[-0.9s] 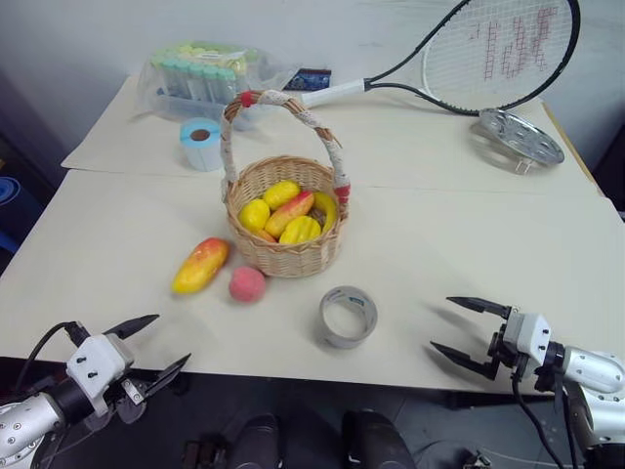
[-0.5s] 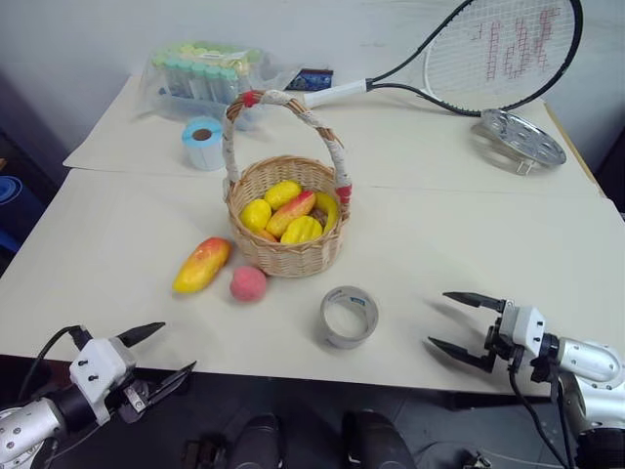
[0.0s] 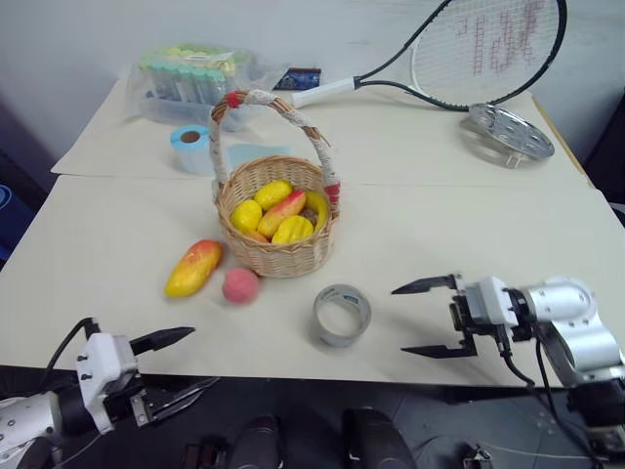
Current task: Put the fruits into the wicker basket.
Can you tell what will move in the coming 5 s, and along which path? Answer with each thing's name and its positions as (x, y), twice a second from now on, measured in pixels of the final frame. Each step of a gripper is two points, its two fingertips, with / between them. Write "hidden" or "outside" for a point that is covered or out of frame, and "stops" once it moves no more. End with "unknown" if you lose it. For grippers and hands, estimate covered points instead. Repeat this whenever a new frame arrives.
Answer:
roll of clear tape: (348, 317) (348, 317) (379, 303) (511, 234) (522, 237) stops
yellow-red mango: (199, 266) (199, 266) (199, 266) (199, 266) (199, 266) (199, 266) (199, 266) (195, 267) (169, 238) (254, 217) (311, 181)
left gripper: (196, 329)/(221, 377) (234, 319)/(256, 371) (271, 299)/(293, 355) (311, 277)/(332, 336) (264, 299)/(285, 353) (201, 286)/(228, 325) (138, 272)/(171, 297) (168, 272)/(197, 288) (147, 241)/(177, 264) (221, 189)/(247, 224) (152, 216)/(186, 252)
right gripper: (391, 292)/(399, 349) (342, 330)/(362, 364) (385, 316)/(383, 331) (502, 236)/(491, 247) (525, 208)/(503, 251) (456, 246)/(441, 300) (386, 285)/(380, 349) (370, 291)/(363, 355) (392, 244)/(372, 302) (386, 236)/(363, 290) (375, 244)/(355, 301)

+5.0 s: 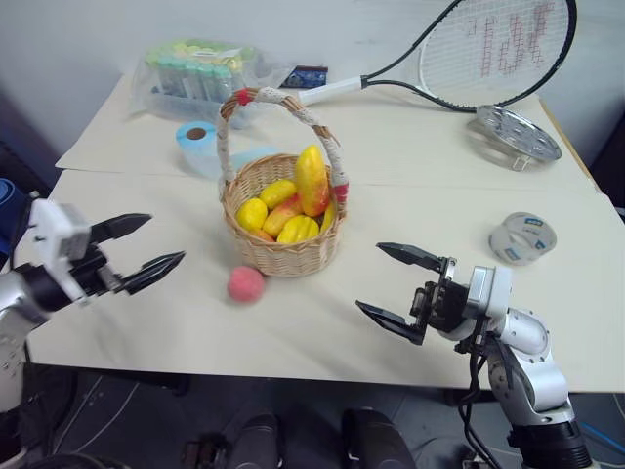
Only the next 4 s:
yellow-red mango: (311, 181) (310, 187) (310, 187) (310, 187) (307, 187) (303, 187) (320, 184) (455, 167) (471, 183)
pink peach: (246, 284) (246, 284) (235, 282) (225, 280) (239, 208) (253, 193) (273, 187) (422, 149) (436, 165)
wicker basket: (285, 209) (285, 209) (285, 209) (285, 209) (285, 209) (285, 209) (299, 204) (429, 171) (443, 184)
left gripper: (152, 216)/(186, 252) (162, 278)/(192, 314) (190, 271)/(219, 302) (219, 265)/(245, 290) (210, 223)/(241, 257) (199, 247)/(229, 287) (214, 247)/(244, 289) (235, 238)/(259, 278) (228, 252)/(250, 292)
right gripper: (375, 244)/(355, 301) (375, 278)/(364, 339) (371, 265)/(357, 323) (367, 251)/(351, 307) (344, 217)/(330, 261) (315, 181)/(304, 209) (336, 173)/(333, 182) (467, 155)/(457, 162) (510, 169)/(463, 187)

